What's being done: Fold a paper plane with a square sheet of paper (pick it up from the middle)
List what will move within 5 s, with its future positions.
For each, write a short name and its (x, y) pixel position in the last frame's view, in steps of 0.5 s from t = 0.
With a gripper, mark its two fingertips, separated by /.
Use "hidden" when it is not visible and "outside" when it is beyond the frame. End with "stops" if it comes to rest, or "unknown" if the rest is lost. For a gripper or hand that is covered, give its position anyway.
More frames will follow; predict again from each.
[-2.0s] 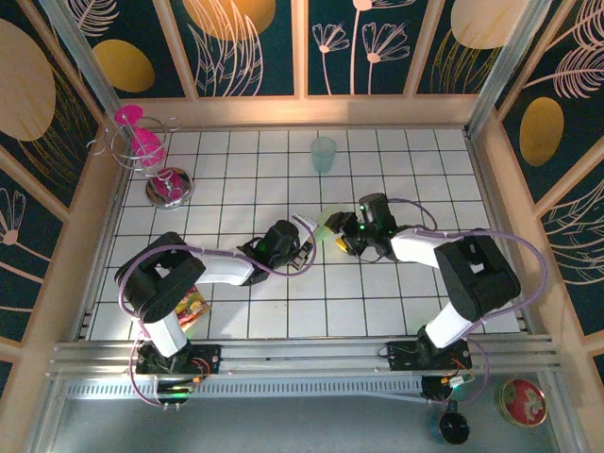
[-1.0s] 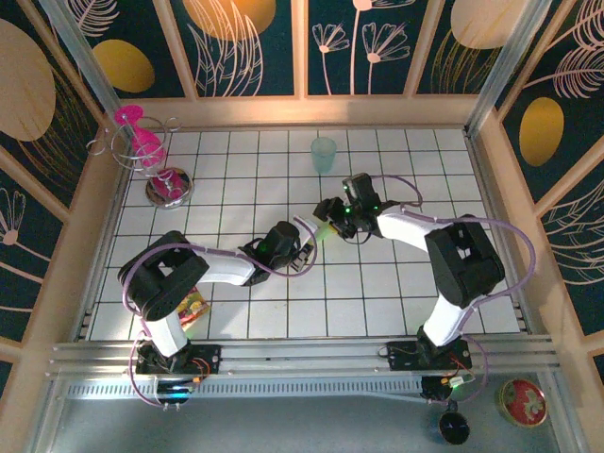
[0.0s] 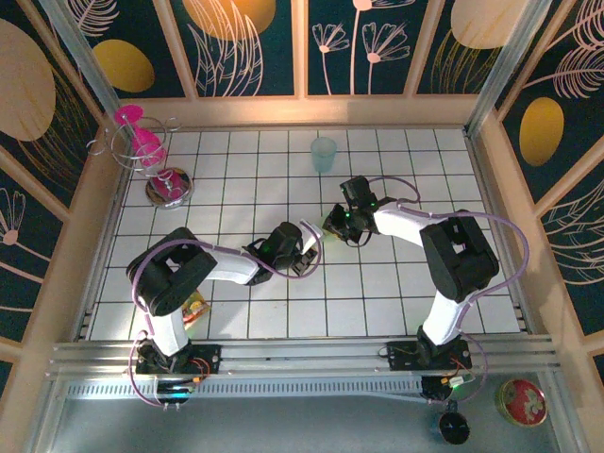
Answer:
robot's left gripper: (311, 248)/(313, 250) (319, 245)/(321, 247) (324, 241)/(325, 242) (326, 243)/(328, 244) (329, 246)/(331, 246) (328, 246)/(332, 247) (322, 245)/(329, 247) (309, 238)/(321, 240) (319, 240)/(330, 243) (317, 246)/(327, 249) (318, 246)/(324, 248)
robot's right gripper: (326, 228)/(330, 231) (346, 209)/(360, 220) (350, 220)/(365, 229) (340, 224)/(355, 230) stops

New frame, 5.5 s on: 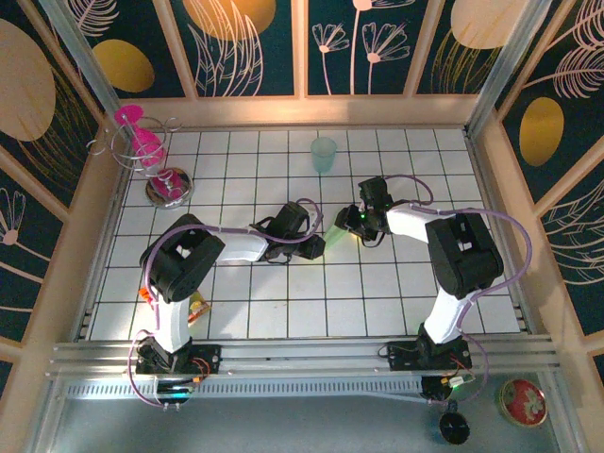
robot's left gripper: (318, 246)/(322, 248) (318, 246)/(322, 247) (318, 246)/(322, 247) (318, 246)/(322, 247) (318, 246)/(322, 248) (318, 246)/(323, 248) (315, 231)/(325, 233) (332, 236)/(333, 236) (329, 241)/(329, 241) (328, 245)/(328, 245) (326, 247)/(326, 247)
robot's right gripper: (338, 225)/(351, 232) (337, 216)/(350, 223) (328, 224)/(333, 226) stops

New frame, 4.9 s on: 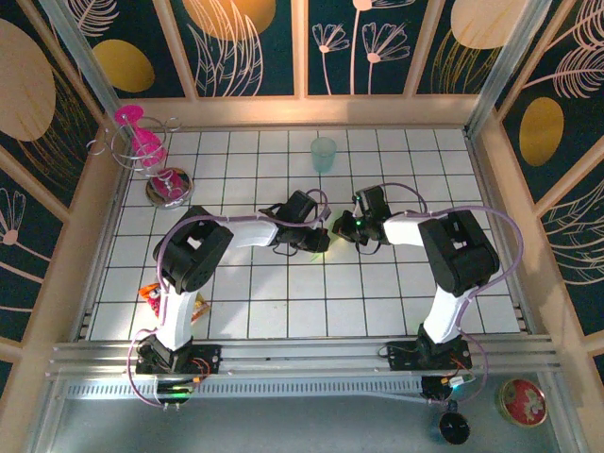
green folded paper plane: (334, 230) (331, 232) (329, 233) (326, 234) stops
robot's left gripper: (326, 247)/(326, 247) (319, 252)/(319, 252) (306, 262)/(306, 262) (304, 248)/(304, 248) (313, 250)/(313, 250) (314, 251)/(314, 251) (314, 251)/(314, 251) (307, 244)/(315, 244) (263, 224)/(287, 220) (244, 230)/(274, 225) (243, 231)/(273, 226)
robot's right gripper: (334, 230)/(335, 231) (333, 230)/(334, 231) (332, 231)/(333, 231) (325, 234)/(326, 234) (323, 235)/(324, 235) (326, 234)/(327, 235) (349, 218)/(349, 218) (359, 202)/(365, 205) (325, 218)/(343, 226) (317, 227)/(335, 234) (323, 234)/(336, 239)

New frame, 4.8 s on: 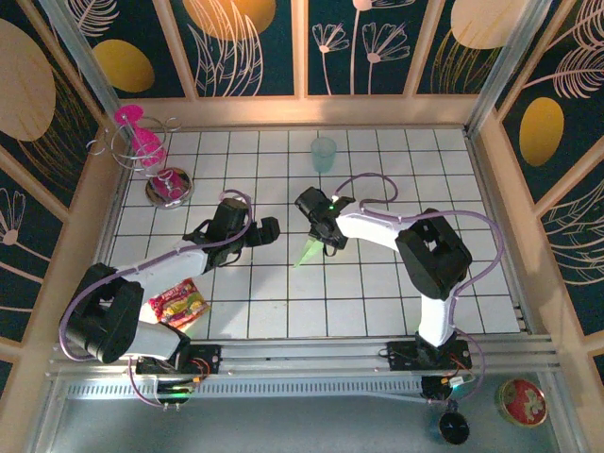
green folded paper plane: (324, 236) (320, 237) (311, 237) (302, 237) (295, 237) (298, 238) (299, 238) (297, 233) (292, 237) stops
robot's left gripper: (243, 231)/(273, 226) (243, 231)/(272, 226) (233, 236)/(259, 224) (228, 233)/(252, 220) (248, 240)/(264, 229) (274, 240)/(285, 234) (282, 238)/(283, 238) (276, 235)/(276, 235) (270, 242)/(270, 242) (261, 243)/(268, 241) (275, 237)/(282, 233)
robot's right gripper: (321, 231)/(337, 237) (327, 236)/(333, 239) (320, 222)/(320, 222) (294, 220)/(295, 220) (307, 229)/(308, 229) (311, 230)/(311, 230) (311, 229)/(311, 230) (314, 225)/(314, 225) (310, 232)/(310, 232) (308, 234)/(308, 234) (305, 235)/(305, 236)

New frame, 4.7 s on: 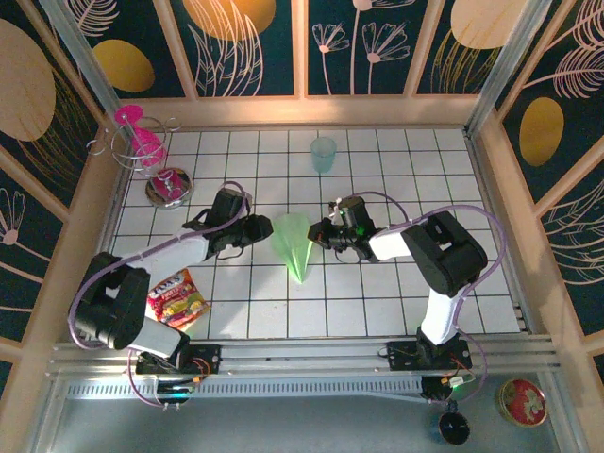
green folded paper plane: (292, 242) (292, 242) (292, 242) (292, 242) (293, 241) (292, 239) (292, 237) (292, 236) (293, 236) (291, 226) (286, 204)
robot's left gripper: (262, 232)/(270, 229) (276, 245)/(285, 240) (282, 255)/(293, 249) (287, 262)/(298, 257) (287, 266)/(299, 261) (290, 256)/(302, 250) (289, 254)/(301, 248) (291, 248)/(303, 242) (295, 251)/(301, 249) (293, 243)/(295, 242) (280, 210)/(282, 210)
robot's right gripper: (306, 235)/(306, 235) (305, 235)/(305, 236) (305, 235)/(305, 235) (305, 235)/(305, 235) (305, 235)/(305, 235) (305, 234)/(305, 234) (304, 228)/(305, 228) (304, 229)/(304, 229) (304, 229)/(304, 229) (307, 219)/(318, 225) (327, 209)/(341, 216)

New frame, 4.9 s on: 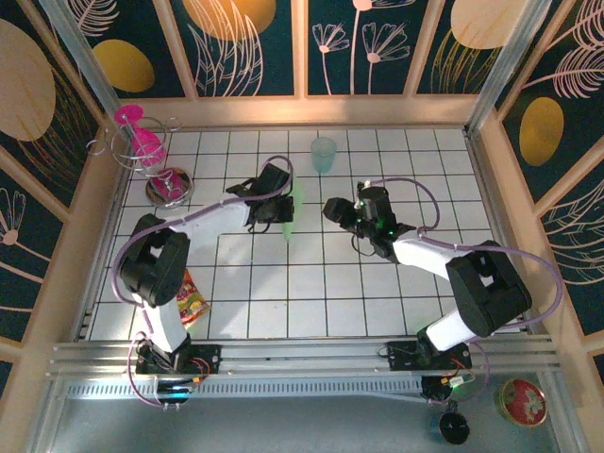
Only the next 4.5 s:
green folded paper plane: (287, 205) (284, 203) (280, 201) (278, 199) (278, 196) (277, 195) stops
robot's left gripper: (283, 213)/(285, 213) (271, 206)/(275, 206) (267, 211)/(278, 212) (265, 208)/(279, 208) (265, 205)/(280, 204) (266, 204)/(281, 203) (246, 174)/(273, 168) (174, 203)/(206, 188) (152, 209)/(185, 194) (156, 209)/(189, 200)
robot's right gripper: (326, 206)/(339, 213) (331, 209)/(344, 216) (333, 208)/(345, 215) (332, 208)/(345, 215) (332, 209)/(346, 217) (332, 210)/(347, 218) (355, 185)/(374, 194) (411, 162)/(441, 180) (440, 200)/(468, 221) (420, 200)/(452, 212)

